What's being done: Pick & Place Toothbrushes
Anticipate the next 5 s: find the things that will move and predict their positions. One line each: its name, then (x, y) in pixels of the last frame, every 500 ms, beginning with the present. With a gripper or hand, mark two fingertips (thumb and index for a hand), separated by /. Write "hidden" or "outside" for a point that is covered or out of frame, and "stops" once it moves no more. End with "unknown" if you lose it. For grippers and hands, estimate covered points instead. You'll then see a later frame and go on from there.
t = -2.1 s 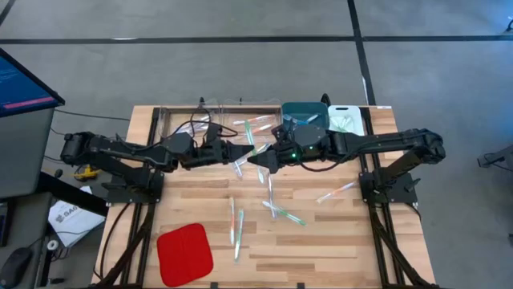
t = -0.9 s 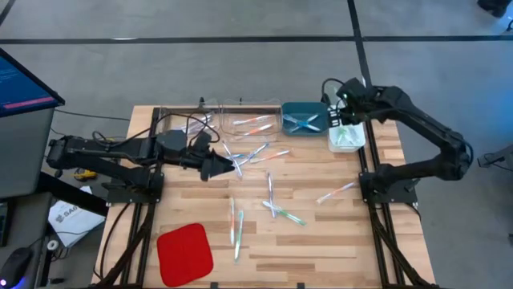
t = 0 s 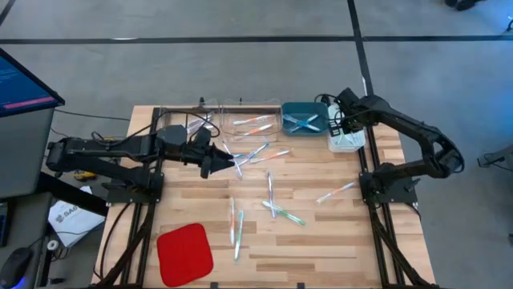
robot's right gripper: (346, 129)/(347, 129) (344, 134)/(344, 134) (342, 132)/(342, 132) (341, 131)/(342, 131) (342, 129)/(343, 129) (344, 133)/(345, 133) (345, 137)/(347, 136) (342, 133)/(350, 129) (331, 106)/(341, 103) (302, 103)/(308, 100) (283, 127)/(286, 124)

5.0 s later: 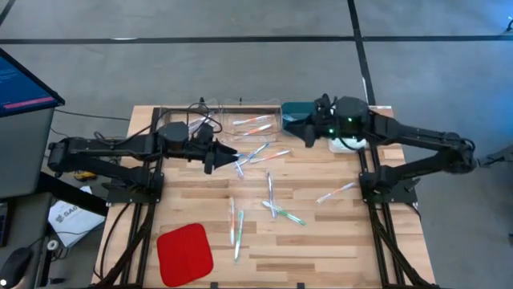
orange wrapped toothbrush: (336, 193) (336, 193) (336, 193) (336, 193) (336, 193) (336, 193) (336, 193) (336, 193) (337, 193) (332, 190) (327, 187)
robot's left gripper: (237, 153)/(238, 159) (249, 158)/(250, 162) (261, 194)/(262, 197) (260, 201)/(262, 203) (259, 205)/(260, 209) (259, 205)/(260, 208) (257, 208)/(259, 212) stops
robot's right gripper: (284, 127)/(287, 123) (287, 156)/(285, 150) (324, 203)/(324, 197) (342, 175)/(345, 164) (343, 190)/(343, 180) (336, 195)/(338, 187) (337, 189)/(344, 185) (337, 194)/(343, 191) (339, 195)/(344, 188) (341, 199)/(344, 191) (336, 195)/(336, 194)

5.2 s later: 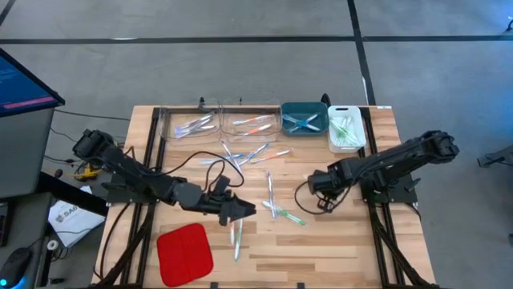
orange wrapped toothbrush: (325, 185) (284, 145) (252, 110) (249, 112) (248, 118) (252, 123) stops
hand on the right: outside outside outside (271, 287)/(274, 280) (269, 287)/(271, 278) (274, 282)/(276, 271) (273, 280)/(274, 267) outside outside outside outside
robot's left gripper: (255, 208)/(256, 212) (238, 174)/(236, 179) (221, 167)/(219, 173) (214, 161)/(213, 167) (216, 161)/(215, 168) (216, 167)/(214, 173) (216, 167)/(214, 174) (216, 167)/(214, 174) (220, 169)/(221, 174) (236, 172)/(243, 172) (245, 163)/(250, 163)
robot's right gripper: (328, 193)/(328, 193) (286, 153)/(287, 152) (258, 110)/(258, 110) (255, 110)/(255, 109) (252, 123)/(252, 122) (264, 125)/(264, 124) (260, 119)/(260, 115) (248, 109)/(249, 100) (246, 116)/(251, 108) (263, 144)/(264, 133) (277, 134)/(278, 122)

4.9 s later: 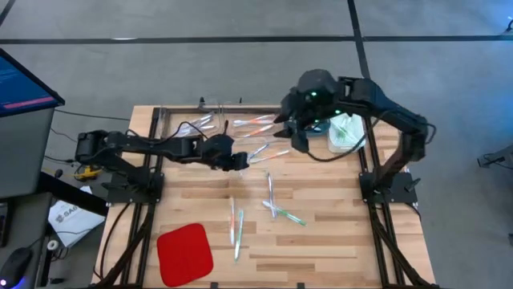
purple wrapped toothbrush: (232, 160) (232, 160) (232, 160) (233, 159) (233, 159) (234, 159) (232, 161) (232, 164) (231, 157) (211, 130) (194, 110)
robot's left gripper: (244, 166)/(248, 165) (234, 164)/(237, 165) (232, 160)/(239, 160) (229, 156)/(237, 156) (231, 158)/(240, 157) (232, 160)/(240, 160) (227, 165)/(234, 165) (231, 168)/(232, 168) (235, 164)/(235, 164) (214, 134)/(214, 134) (186, 112)/(186, 112)
robot's right gripper: (274, 134)/(274, 122) (292, 131)/(292, 121) (287, 138)/(287, 129) (281, 149)/(281, 140) (281, 149)/(281, 140) (281, 149)/(281, 140) (281, 149)/(281, 140) (281, 152)/(281, 144) (281, 153)/(281, 144) (280, 155)/(279, 146) (258, 158)/(259, 150)

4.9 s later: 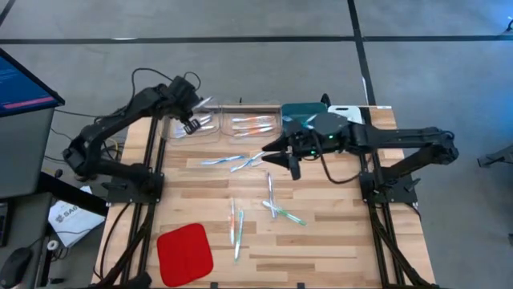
purple wrapped toothbrush: (194, 109) (192, 115) (196, 120) stops
robot's left gripper: (189, 113)/(190, 113) (187, 118)/(188, 118) (191, 123)/(191, 123) (190, 120)/(191, 122) (191, 122)/(194, 125) (188, 114)/(193, 118) (207, 120)/(209, 126) (224, 146)/(224, 152) (232, 160)/(232, 166) (245, 159)/(246, 165) (240, 160)/(241, 166)
robot's right gripper: (262, 159)/(262, 150) (256, 140)/(257, 132) (256, 139)/(257, 131) (256, 135)/(258, 127) (256, 131)/(258, 123) (257, 127)/(259, 119) (258, 120)/(260, 113) (258, 126)/(261, 119) (260, 138)/(263, 130) (263, 142)/(266, 135) (263, 147)/(266, 139)

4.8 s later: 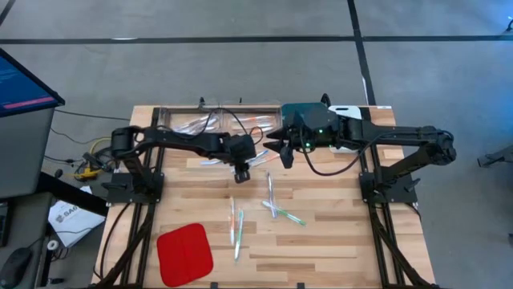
robot's left gripper: (247, 159)/(249, 165) (227, 161)/(229, 167) (223, 160)/(224, 166) (223, 159)/(225, 164) (223, 155)/(225, 161) (225, 158)/(228, 162) (228, 154)/(228, 154) (231, 155)/(231, 155) (228, 163)/(228, 163) (239, 172)/(239, 172) (229, 151)/(229, 151)
robot's right gripper: (263, 144)/(266, 137) (263, 149)/(266, 141) (263, 146)/(265, 138) (262, 145)/(265, 138) (262, 145)/(265, 138) (262, 145)/(265, 138) (263, 149)/(266, 141) (274, 152)/(276, 144) (279, 151)/(280, 145) stops

